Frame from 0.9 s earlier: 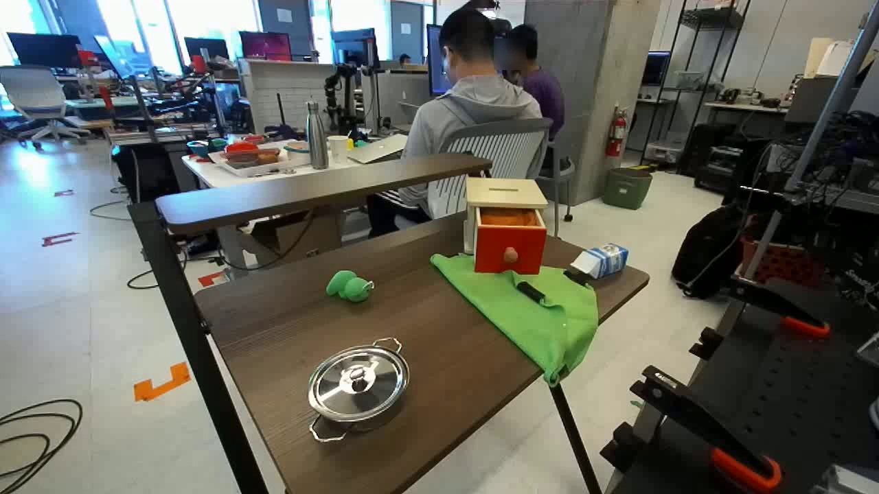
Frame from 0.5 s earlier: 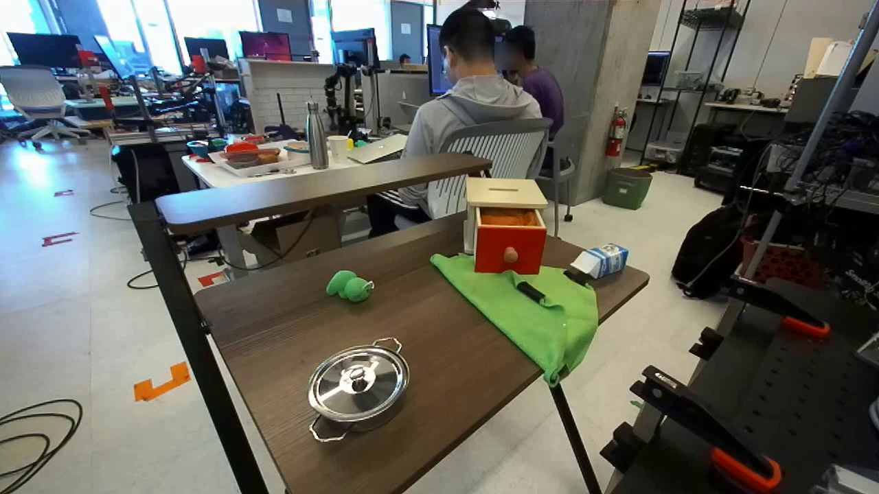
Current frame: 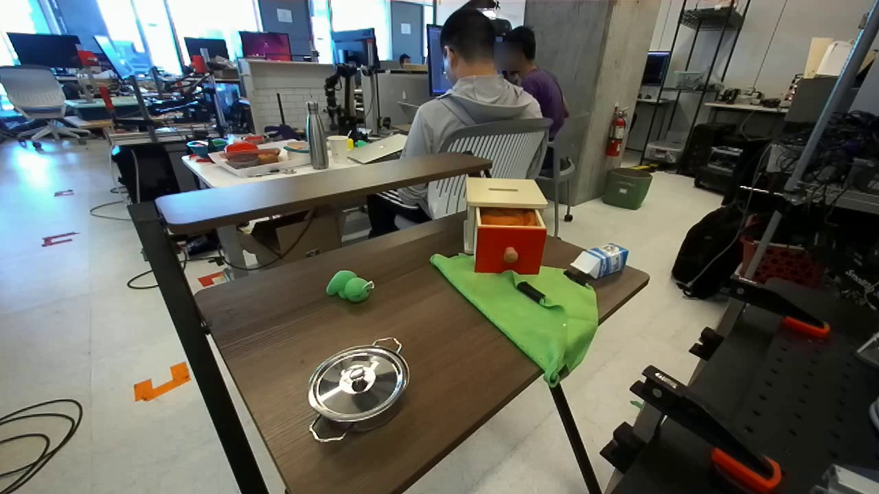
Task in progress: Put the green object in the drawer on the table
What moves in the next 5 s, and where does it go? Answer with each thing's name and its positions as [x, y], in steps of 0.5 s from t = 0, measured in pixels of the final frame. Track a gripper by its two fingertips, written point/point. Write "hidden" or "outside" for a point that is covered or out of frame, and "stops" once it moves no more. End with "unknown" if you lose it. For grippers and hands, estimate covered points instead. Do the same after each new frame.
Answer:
gripper: outside outside [665, 94]/[584, 91] [552, 177]/[478, 181] [485, 224]/[415, 231] [486, 224]/[416, 230] [477, 226]/[405, 228] [455, 241]/[388, 243] [417, 260]/[353, 264] [402, 263]/[342, 266] [391, 269]/[332, 272]

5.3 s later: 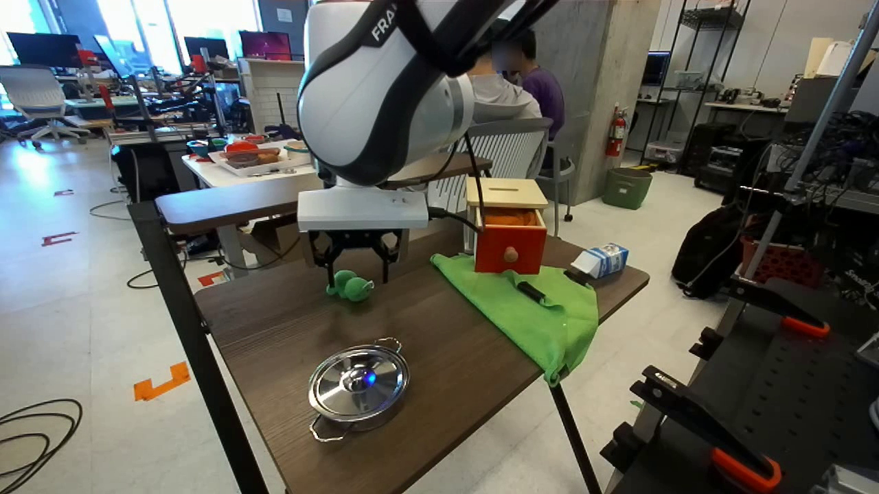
green plush toy: [349, 285] [344, 285] [331, 262] [361, 226] [420, 196] [499, 192] [529, 201] [526, 205] [518, 206] [512, 212] [507, 218]
gripper: [383, 279]/[335, 283] [362, 288]/[343, 289] [346, 270]/[337, 271] [364, 223]/[355, 223] [437, 198]/[429, 199] [526, 194]/[519, 194] [544, 205]/[536, 205] [544, 208]/[536, 208] [532, 209]/[525, 209] [526, 215]/[519, 215] [528, 213]/[507, 214]

